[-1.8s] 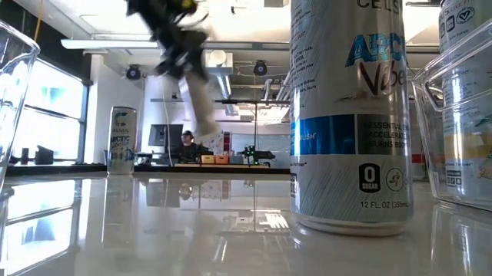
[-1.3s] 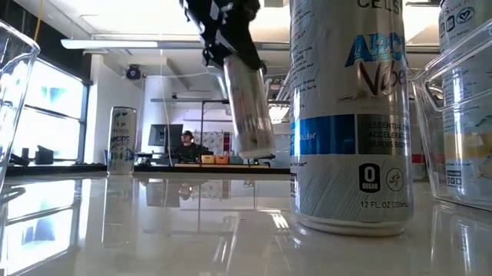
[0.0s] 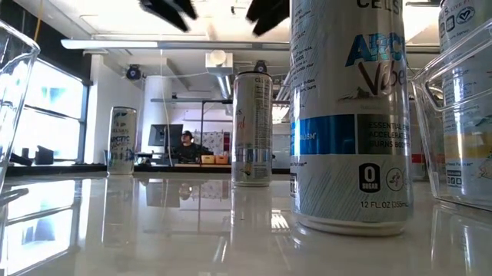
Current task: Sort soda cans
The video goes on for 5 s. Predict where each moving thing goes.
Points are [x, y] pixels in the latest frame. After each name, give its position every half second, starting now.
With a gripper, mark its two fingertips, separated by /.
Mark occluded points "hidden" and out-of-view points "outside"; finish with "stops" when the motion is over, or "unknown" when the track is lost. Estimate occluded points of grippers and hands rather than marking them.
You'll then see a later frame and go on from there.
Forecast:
silver Celsius can with red lettering: [252, 129] [252, 129] [252, 129] [274, 83] [306, 15] hidden hidden hidden hidden hidden hidden
robot's left gripper: [195, 34]/[203, 23] [140, 69]/[146, 49] [136, 65]/[140, 41] [135, 64]/[139, 40] [136, 63]/[140, 40] [137, 62]/[142, 38] [138, 60]/[143, 36] [138, 60]/[144, 36] [138, 59]/[145, 37] [138, 59]/[145, 37] [144, 48]/[148, 24]
robot's right gripper: [249, 30]/[255, 43] [238, 67]/[242, 79] [242, 91]/[244, 102] [247, 88]/[248, 96] outside outside outside outside outside outside outside

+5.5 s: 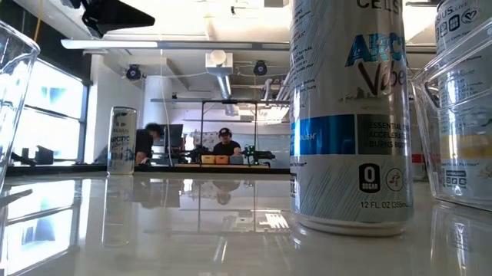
blue Celsius Arctic Vibe can: [351, 113] [352, 113] [362, 114] [364, 114] [367, 115] hidden [9, 19] hidden [52, 49] [200, 32] [228, 86]
clear plastic bin: [12, 101] [12, 101] [12, 101] [12, 101] [12, 101] [12, 101] [9, 100] [10, 102] [27, 110] stops
robot's left gripper: [156, 19]/outside [158, 27]/outside [158, 28]/[154, 1] [158, 28]/[153, 1] [156, 31]/[153, 4] [158, 10]/outside outside outside outside outside outside
robot's right gripper: outside outside/[290, 6] outside/[288, 20] outside outside/[314, 41] outside outside outside outside outside [233, 53]/[231, 77]

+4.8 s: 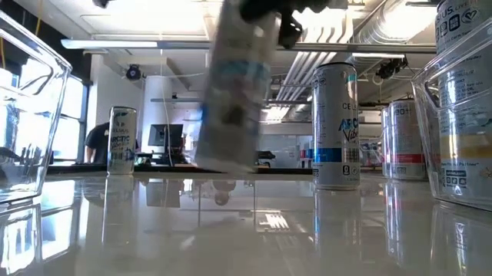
blue Celsius Arctic Vibe can: [237, 78] [216, 97] [211, 101] [208, 104] [207, 104] [203, 102] [200, 99] [202, 100] [210, 102] [214, 103] [216, 104]
robot's left gripper: outside [187, 8]/outside outside outside [250, 26]/outside [251, 21]/outside [240, 33]/outside [239, 31]/outside [239, 31]/outside [233, 30]/outside [244, 18]/outside
robot's right gripper: [241, 33]/[237, 59] [223, 46]/[221, 75] outside/[212, 33] outside outside/[321, 10] outside outside outside outside outside outside

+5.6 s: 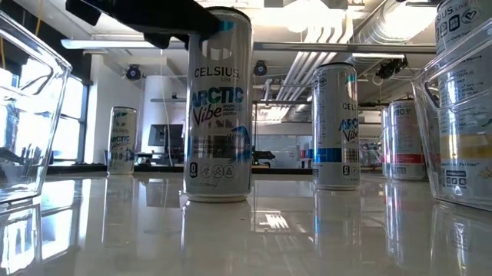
blue Celsius Arctic Vibe can: [218, 105] [220, 105] [221, 74] [222, 27] hidden hidden [11, 96] [17, 96] [23, 96] [19, 96] [16, 96]
robot's left gripper: [248, 51]/[220, 26] [249, 50]/[223, 19] [249, 60]/[237, 30] outside outside outside [28, 31]/[49, 9] [35, 37]/[52, 18] [48, 40]/[63, 28] [24, 65]/[49, 56] outside
robot's right gripper: outside outside outside [319, 1]/[319, 35] [320, 15]/[319, 42] [322, 7]/[321, 36] [315, 5]/[316, 35] [306, 6]/[309, 37] [303, 5]/[307, 36] outside/[305, 32] outside/[305, 31]

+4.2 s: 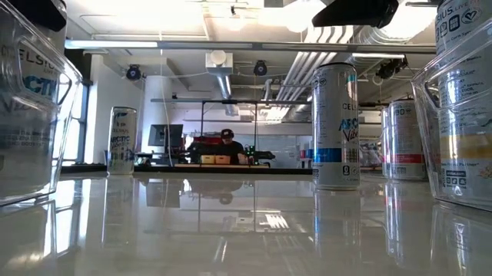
robot's left gripper: [45, 47]/[62, 35] [9, 61]/[26, 59] outside outside outside outside outside outside outside outside outside
robot's right gripper: [303, 4]/[307, 36] outside/[305, 31] outside/[305, 31] outside/[305, 30] stops

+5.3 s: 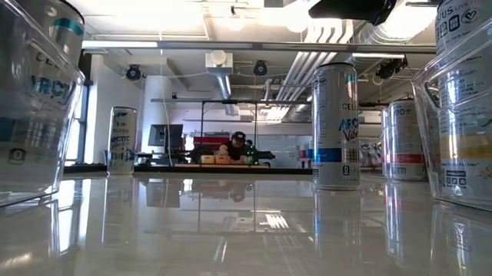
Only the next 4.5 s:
blue Celsius Arctic Vibe can: [33, 97] [23, 96] [28, 97] [32, 98] [28, 98] stops
blue Celsius Arctic Vibe can: [335, 126] [335, 126] [335, 126] [335, 126] [335, 126] [335, 126] hidden hidden hidden [184, 5]
robot's right gripper: outside/[305, 28] outside/[305, 29] outside/[305, 29] outside/[304, 28] outside [313, 70]/[318, 83] [310, 96]/[319, 106] [276, 7]/[280, 30] outside outside

